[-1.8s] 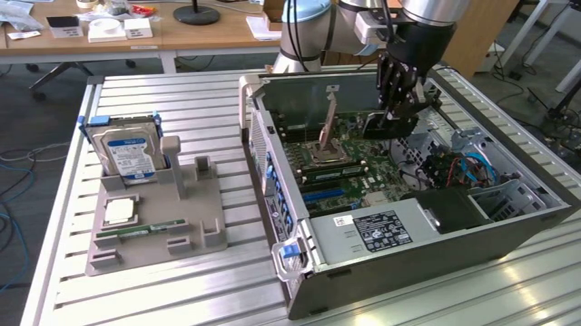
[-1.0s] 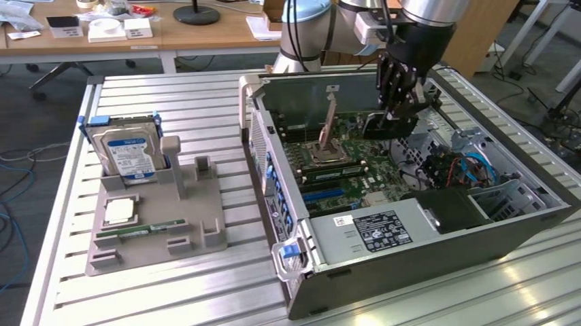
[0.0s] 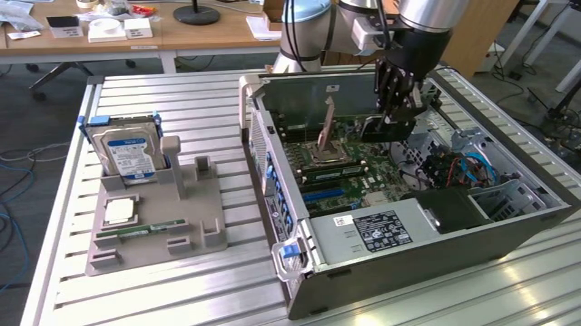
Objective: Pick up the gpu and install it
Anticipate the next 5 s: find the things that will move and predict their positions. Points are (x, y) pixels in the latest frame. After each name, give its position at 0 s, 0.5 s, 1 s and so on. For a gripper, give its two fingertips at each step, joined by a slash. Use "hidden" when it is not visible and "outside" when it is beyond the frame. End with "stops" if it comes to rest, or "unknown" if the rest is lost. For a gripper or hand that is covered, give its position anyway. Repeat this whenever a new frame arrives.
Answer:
graphics card with metal bracket: (367, 129) (366, 129) (366, 130) (365, 131) (365, 131) (364, 132) (363, 134) (362, 137) (364, 141) stops
robot gripper: (389, 126)/(387, 120) (388, 127)/(386, 120) (387, 127)/(386, 121) (387, 129)/(385, 122) (387, 129)/(385, 122) (386, 129)/(384, 123) (385, 131)/(383, 125) (384, 134)/(382, 128) (385, 138)/(384, 132) stops

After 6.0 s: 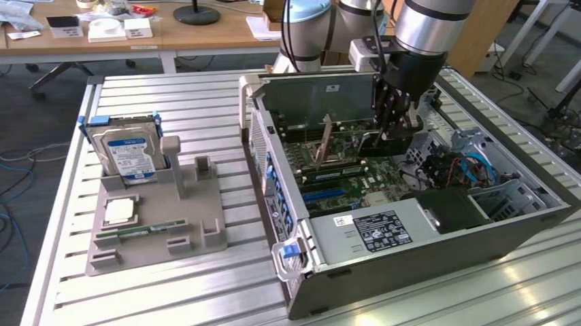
graphics card with metal bracket: (363, 145) (361, 146) (359, 146) (358, 147) (358, 147) (358, 147) (357, 148) (356, 150) (355, 153) (353, 155) (350, 158)
robot gripper: (385, 142)/(383, 136) (383, 143)/(381, 137) (381, 144)/(379, 137) (379, 144)/(378, 138) (379, 144)/(378, 138) (379, 144)/(378, 138) (379, 145)/(377, 139) (378, 147)/(376, 141) (377, 150)/(375, 144) (375, 153)/(373, 146) (372, 155)/(370, 149)

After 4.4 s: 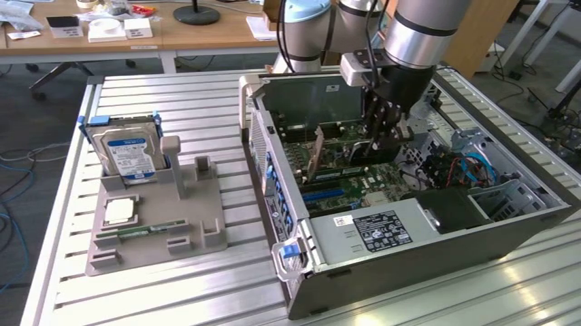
graphics card with metal bracket: (354, 155) (351, 157) (347, 160) (344, 162) (341, 164) (338, 167) (337, 168) (336, 168) (335, 168) stops
robot gripper: (376, 152)/(374, 146) (372, 155)/(371, 148) (369, 157)/(367, 151) (365, 159)/(364, 153) (362, 162)/(361, 155) (359, 164)/(358, 158) (358, 165)/(357, 158) (357, 165)/(357, 159) (356, 165)/(355, 159) stops

